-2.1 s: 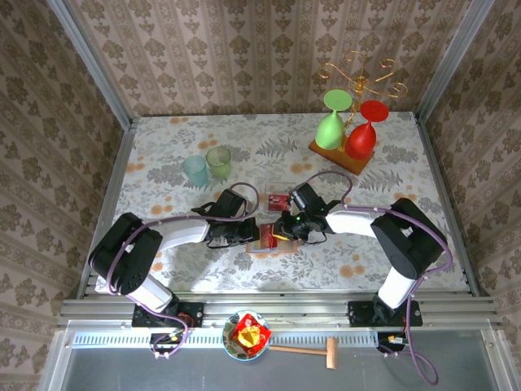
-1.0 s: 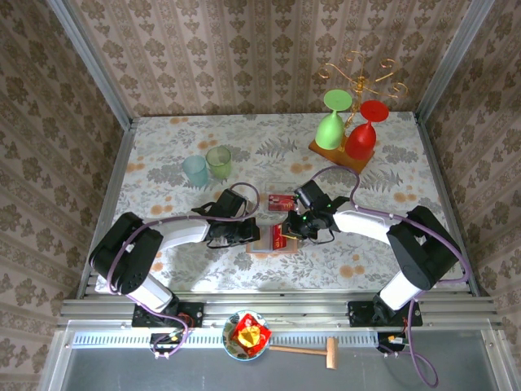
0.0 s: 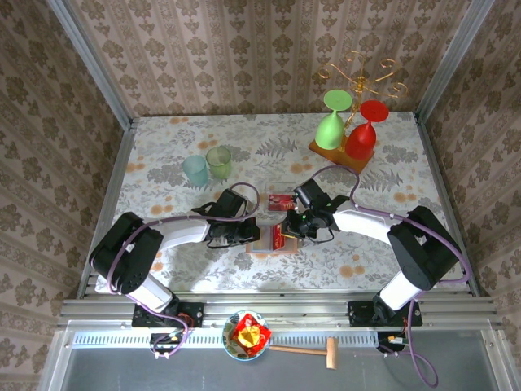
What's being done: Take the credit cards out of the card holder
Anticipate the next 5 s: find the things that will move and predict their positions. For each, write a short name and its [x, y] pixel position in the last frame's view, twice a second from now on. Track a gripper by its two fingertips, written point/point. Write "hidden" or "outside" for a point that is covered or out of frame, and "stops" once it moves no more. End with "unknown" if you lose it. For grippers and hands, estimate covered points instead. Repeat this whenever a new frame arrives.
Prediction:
red VIP credit card: [278, 236] [281, 232] [282, 222] [290, 222] [287, 209] [288, 199] [285, 195] [283, 196] [282, 199] [282, 202] [282, 204]
robot's left gripper: [259, 238]/[259, 238] [257, 237]/[259, 237] [249, 234]/[254, 232] [238, 235]/[243, 233] [232, 234]/[237, 232] [228, 234]/[234, 231] stops
robot's right gripper: [283, 232]/[284, 233] [286, 231]/[286, 231] [285, 218]/[285, 218] [291, 218]/[291, 218] [288, 206]/[288, 206] [288, 194]/[288, 194] [284, 190]/[284, 190] [283, 192]/[283, 191] [280, 191]/[280, 191] [283, 201]/[283, 199] [287, 195]/[288, 192]

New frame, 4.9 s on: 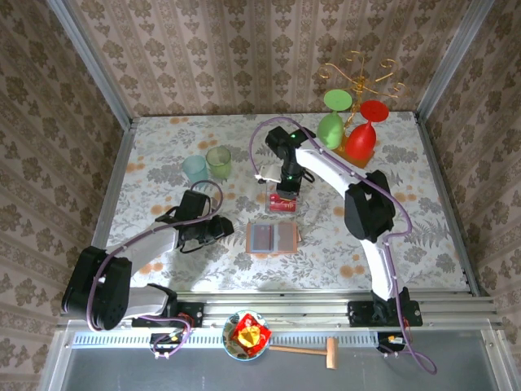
robot's left gripper: [227, 233]/[232, 230] [229, 231]/[235, 228] [236, 232]/[242, 229] [244, 235]/[250, 232] [247, 237]/[253, 235] [246, 241]/[253, 238] stops
robot's right gripper: [286, 196]/[287, 193] [287, 204]/[289, 200] [277, 219]/[281, 216] [272, 224]/[277, 224] [270, 226]/[276, 227] [268, 226]/[275, 227] [266, 229]/[271, 230] [263, 233]/[268, 234] [263, 234]/[269, 235] [265, 234]/[271, 235] [267, 235]/[273, 236]

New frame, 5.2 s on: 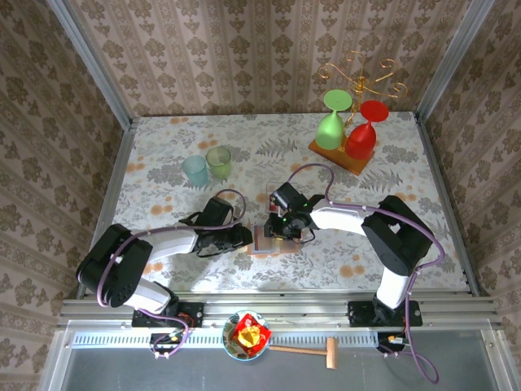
robot's left gripper: [248, 242]/[252, 240] [250, 234]/[255, 231] [253, 233]/[260, 230] [256, 234]/[262, 231] [256, 236]/[263, 233] [260, 235]/[264, 233] [261, 235]/[264, 234] [264, 229]/[269, 227] [271, 228]/[279, 225] [277, 229]/[287, 225] [282, 230]/[292, 227]
robot's right gripper: [267, 235]/[273, 236] [268, 235]/[274, 236] [268, 236]/[275, 237] [268, 236]/[274, 237] [269, 235]/[274, 237] [268, 236]/[274, 237] [269, 232]/[274, 234] [275, 225]/[281, 227] [282, 222]/[288, 224] [290, 222]/[296, 225] [294, 221]/[302, 224]

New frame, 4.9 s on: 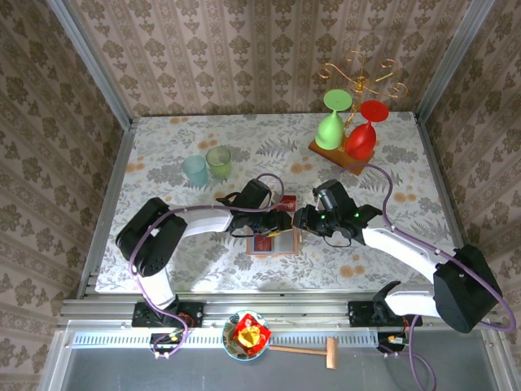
robot's left gripper: [282, 230]/[291, 227] [282, 230]/[292, 226] [272, 227]/[281, 224] [257, 232]/[264, 229] [252, 234]/[258, 231] [252, 238]/[257, 236] stops
robot's right gripper: [294, 221]/[301, 224] [293, 222]/[300, 225] [288, 226]/[295, 228] [277, 229]/[282, 231] [273, 226]/[279, 229] [265, 229]/[271, 230] [265, 231]/[271, 233] [265, 232]/[271, 234] stops

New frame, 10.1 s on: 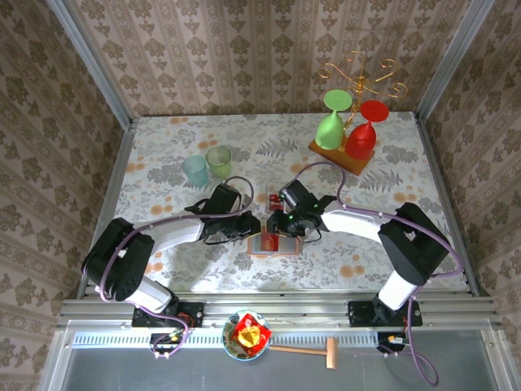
red VIP credit card: [269, 239] [269, 239] [269, 239] [269, 239] [269, 239] [269, 238] [275, 238] [280, 237] stops
robot's right gripper: [269, 230]/[276, 232] [274, 231]/[281, 233] [274, 233]/[280, 235] [274, 235]/[279, 237] [273, 236]/[277, 237] [275, 236]/[277, 236] [280, 235]/[282, 236] [285, 232]/[286, 233] [284, 232]/[286, 232] [281, 235]/[284, 235] [282, 235]/[283, 235]

